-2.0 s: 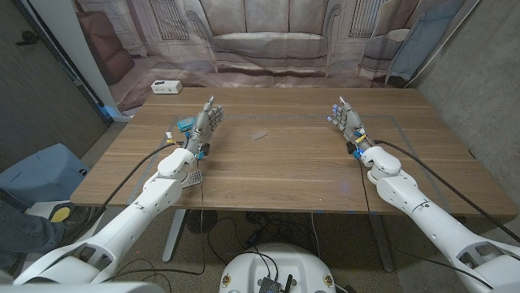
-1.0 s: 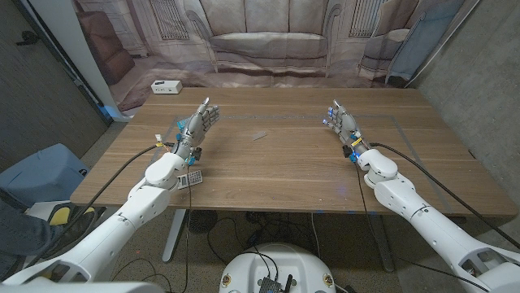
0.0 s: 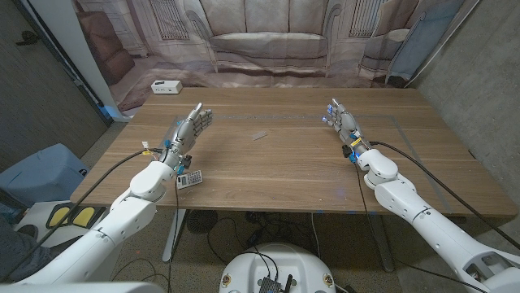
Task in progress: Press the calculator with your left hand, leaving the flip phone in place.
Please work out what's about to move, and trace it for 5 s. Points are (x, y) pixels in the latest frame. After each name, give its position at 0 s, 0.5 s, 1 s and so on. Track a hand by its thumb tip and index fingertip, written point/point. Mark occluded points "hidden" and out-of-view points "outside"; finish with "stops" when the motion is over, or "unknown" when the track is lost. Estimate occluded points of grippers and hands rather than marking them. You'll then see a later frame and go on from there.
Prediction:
left robot hand: (201, 103)/(210, 110) (198, 109)/(208, 115) (193, 114)/(204, 119) (187, 122)/(198, 126) (179, 130)/(191, 133) (169, 137)/(182, 137) (160, 144)/(173, 144) (154, 151)/(167, 149) (159, 154)/(167, 152) (168, 156)/(166, 153) (178, 157)/(170, 152)

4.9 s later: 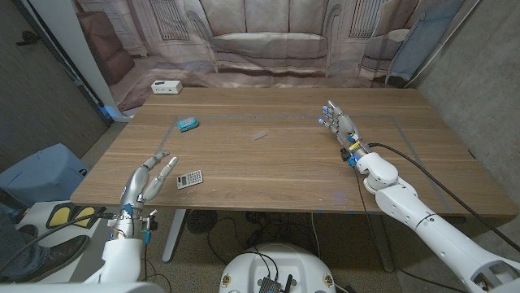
left robot hand: (176, 157)/(169, 152) (184, 158)/(171, 151) (190, 160)/(171, 151) (196, 163)/(171, 151) (199, 163)/(172, 150) (202, 164)/(175, 149) (205, 166)/(178, 150) (208, 169)/(181, 154) (210, 172)/(183, 157) stops

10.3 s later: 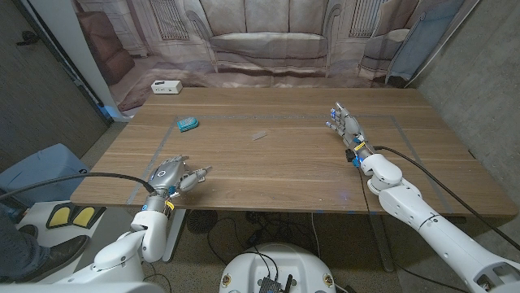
left robot hand: (211, 167)/(188, 157) (211, 163)/(188, 153) (211, 161)/(193, 151) (212, 156)/(196, 147) (214, 148)/(197, 138) (216, 139)/(199, 129) (220, 128)/(204, 118) (224, 119)/(210, 112) (227, 111)/(217, 107) (230, 103)/(224, 102) (233, 95)/(229, 100)

